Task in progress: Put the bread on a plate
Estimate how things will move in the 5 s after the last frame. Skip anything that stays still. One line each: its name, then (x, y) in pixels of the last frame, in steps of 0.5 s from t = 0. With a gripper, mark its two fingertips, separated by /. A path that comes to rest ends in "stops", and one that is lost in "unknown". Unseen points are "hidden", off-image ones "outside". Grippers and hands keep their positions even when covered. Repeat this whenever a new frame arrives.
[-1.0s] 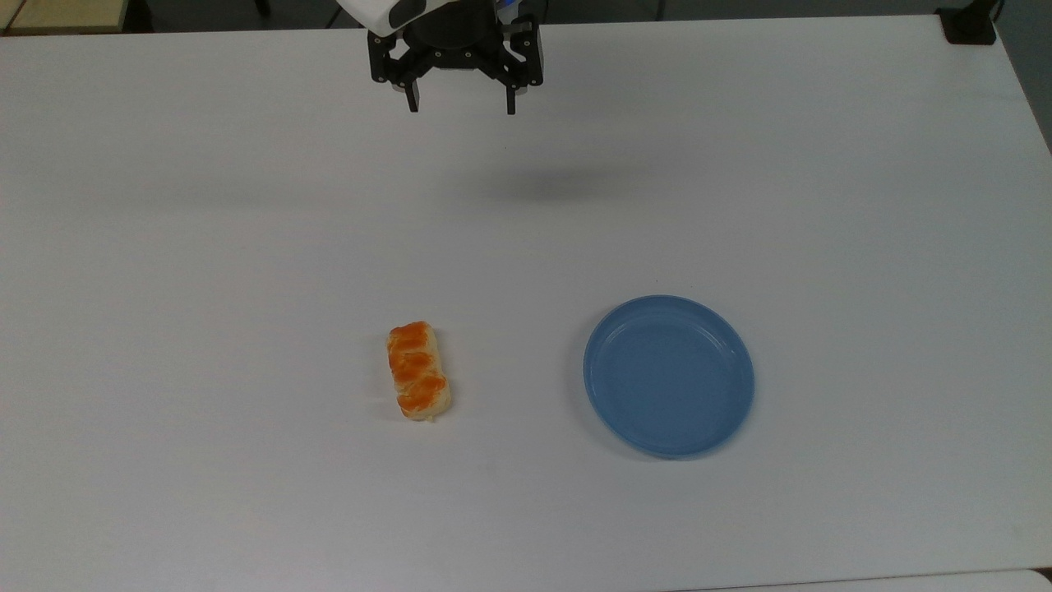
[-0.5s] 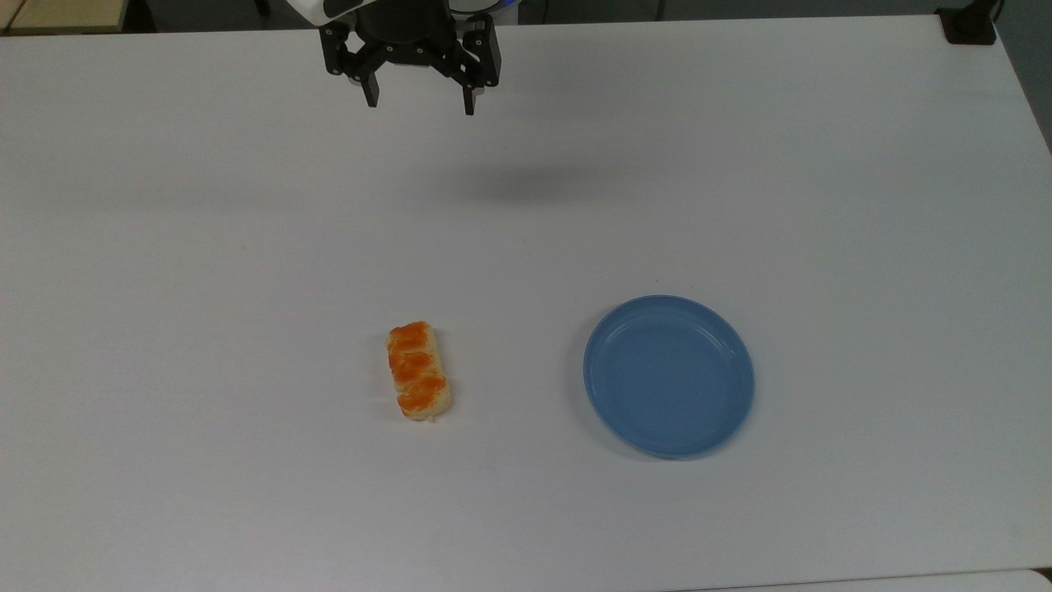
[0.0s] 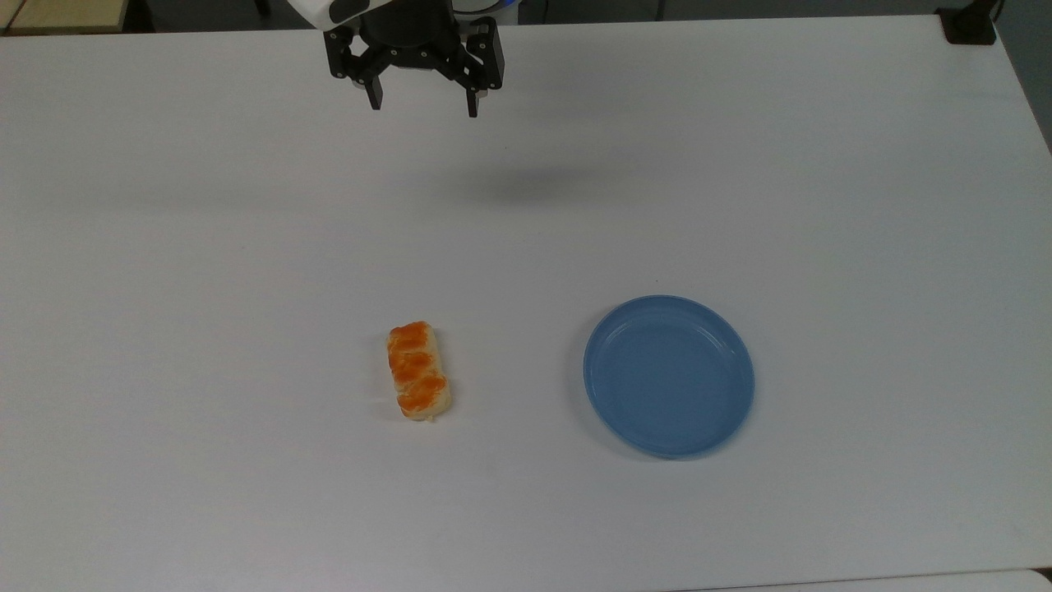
golden bread roll: (418, 372) (418, 372) (418, 372) (418, 372) (418, 372) (427, 376) (469, 382) (633, 359) (669, 361) stops
gripper: (378, 102)/(468, 109) (379, 130)/(469, 134) (405, 199)/(493, 199) (408, 305)/(488, 299) (372, 351)/(448, 348) (396, 370)/(446, 368) (439, 379)/(487, 378) (612, 353)/(662, 350) (639, 355)/(692, 352) (632, 349)/(711, 347) (484, 219)/(573, 229)

